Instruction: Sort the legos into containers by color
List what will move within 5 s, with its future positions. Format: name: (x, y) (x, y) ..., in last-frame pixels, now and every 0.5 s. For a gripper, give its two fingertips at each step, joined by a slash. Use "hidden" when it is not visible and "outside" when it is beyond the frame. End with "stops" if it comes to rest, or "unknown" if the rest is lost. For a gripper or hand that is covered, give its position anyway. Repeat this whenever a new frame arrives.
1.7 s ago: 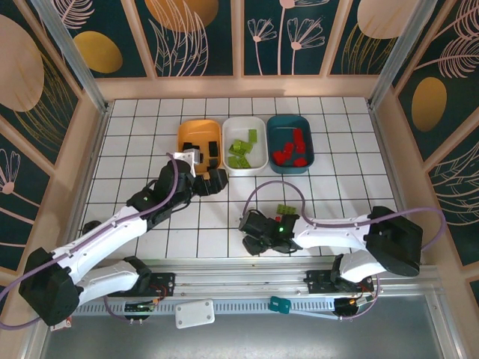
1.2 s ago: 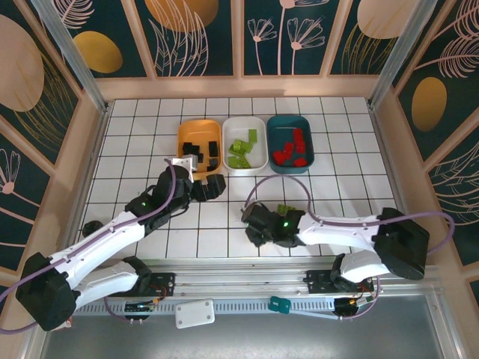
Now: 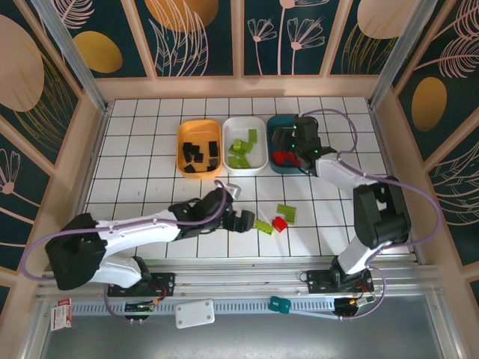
long green lego brick: (263, 227) hidden hidden hidden hidden hidden hidden hidden (253, 154) stops
red lego brick: (279, 224) (279, 224) (279, 224) (279, 224) (279, 224) (279, 224) (279, 224) (279, 224) (279, 224) (277, 219) (270, 208)
robot's left gripper: (228, 210)/(251, 217) (251, 221)/(273, 235) (252, 220)/(273, 233) (256, 222)/(270, 230) (246, 219)/(260, 226) (245, 176)/(260, 179) (271, 142)/(285, 143) (244, 137)/(263, 135) (238, 135)/(261, 133) (218, 183)/(240, 181) (215, 183)/(237, 181)
robot's right gripper: (278, 136)/(292, 140) (280, 161)/(296, 165) (287, 163)/(302, 167) (290, 170)/(306, 174) (292, 170)/(308, 175) (295, 171)/(310, 176) (297, 176)/(313, 181) (297, 176)/(313, 181) (284, 191)/(299, 194) (275, 223)/(289, 224) (272, 226)/(287, 226)

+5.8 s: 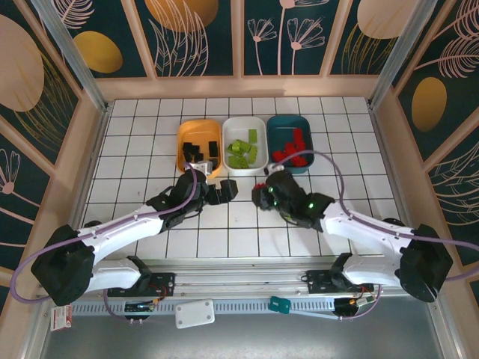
red lego brick: (260, 189) hidden hidden (282, 138) stops
small green lego brick: (287, 215) (287, 215) (287, 215) (287, 215) hidden hidden hidden hidden hidden (202, 197) hidden
robot's left gripper: (213, 188)/(234, 185) (210, 193)/(232, 189) (211, 195)/(232, 192) (235, 204)/(257, 208) (270, 213)/(289, 223) (276, 208)/(289, 215) (270, 213)/(278, 216) (243, 216)/(251, 218) (217, 180)/(228, 180) (223, 157)/(241, 157) (197, 196)/(222, 196)
robot's right gripper: (256, 193)/(264, 192) (274, 144)/(282, 145) (269, 138)/(282, 142) (277, 147)/(291, 151) (295, 166)/(309, 171) (301, 168)/(316, 173) (303, 173)/(317, 179) (295, 181)/(309, 186) (269, 197)/(283, 198) (266, 199)/(280, 198) (264, 202)/(278, 202)

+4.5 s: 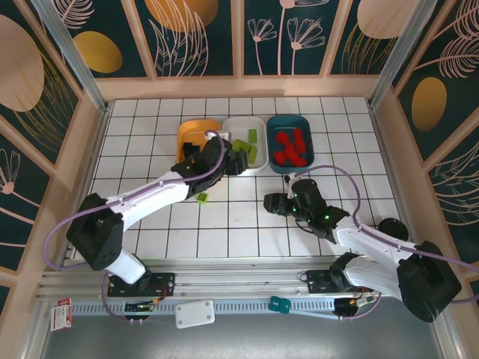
small green lego brick: (202, 197) hidden hidden hidden hidden (251, 155) stops
robot's left gripper: (223, 157)/(241, 157) (198, 196)/(222, 196) (194, 198)/(211, 198) (203, 195)/(209, 195) (236, 158)/(244, 159) (242, 142)/(259, 143) (235, 147)/(260, 148) (215, 182)/(239, 183) (212, 184)/(237, 183) stops
robot's right gripper: (266, 199)/(280, 198) (264, 202)/(279, 202) (265, 199)/(279, 198) (266, 198)/(280, 198) (275, 193)/(290, 193) (276, 196)/(292, 198) (278, 197)/(295, 200) (271, 203)/(286, 204) (270, 208)/(283, 206) (269, 203)/(278, 201) (268, 202)/(284, 199)

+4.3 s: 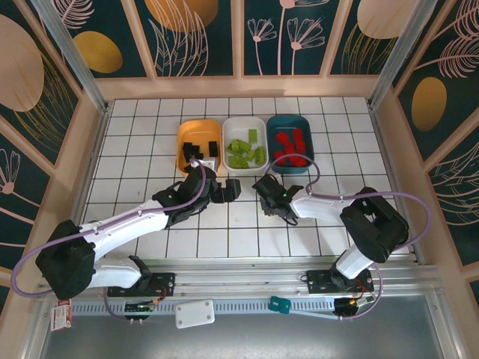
long green lego brick: hidden hidden hidden (270, 208) (265, 187) (260, 167) (257, 159) stops
robot's left gripper: (212, 184)/(236, 184) (211, 184)/(235, 183) (211, 184)/(235, 183) (209, 185)/(234, 184) (198, 190)/(223, 188) (192, 194)/(217, 190) (173, 176)/(201, 170) (123, 155)/(151, 142) (122, 166)/(149, 158) (126, 163)/(153, 157) (125, 170)/(152, 164)
robot's right gripper: (270, 204)/(278, 202) (267, 204)/(279, 201) (266, 205)/(279, 202) (267, 204)/(274, 202) (259, 161)/(265, 161) (244, 139)/(260, 138) (272, 145)/(295, 146) (297, 159)/(324, 165) (308, 158)/(335, 167) (330, 156)/(356, 167) (333, 164)/(359, 172)

